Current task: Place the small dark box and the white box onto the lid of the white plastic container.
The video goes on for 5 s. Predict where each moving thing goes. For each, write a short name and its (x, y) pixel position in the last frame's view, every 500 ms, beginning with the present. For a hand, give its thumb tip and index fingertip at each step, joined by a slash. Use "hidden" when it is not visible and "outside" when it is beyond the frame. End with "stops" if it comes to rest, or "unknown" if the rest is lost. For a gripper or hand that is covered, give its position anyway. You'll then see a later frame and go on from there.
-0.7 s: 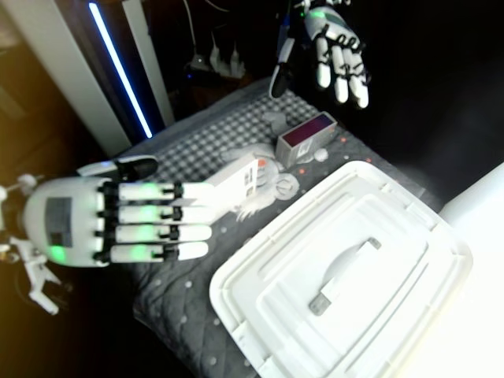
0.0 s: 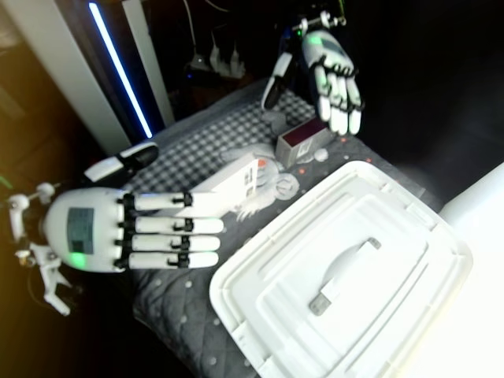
small dark box: (306, 139) (306, 139) (303, 135) (302, 131) (314, 133) (339, 150) (360, 180) (373, 215) (385, 250) stops
flat white box: (215, 198) (215, 198) (215, 197) (214, 194) (217, 187) (238, 200) (273, 246) (275, 264) (277, 281) stops
left robot hand: (154, 150)/(218, 199) (181, 148)/(254, 188) (183, 173)/(241, 197) (181, 192)/(225, 203) (186, 189)/(230, 200) (214, 196)/(260, 208) (257, 223)/(314, 232) (258, 211)/(339, 214) (260, 200)/(363, 196) (222, 131)/(334, 115) (198, 95)/(282, 50)
right robot hand: (266, 107)/(325, 118) (264, 113)/(325, 137) (271, 122)/(305, 146) (276, 128)/(291, 150) (287, 127)/(305, 151) (309, 141)/(335, 166) (328, 178)/(358, 202) (326, 170)/(383, 201) (324, 163)/(407, 201) (310, 106)/(392, 107) (288, 72)/(384, 29)

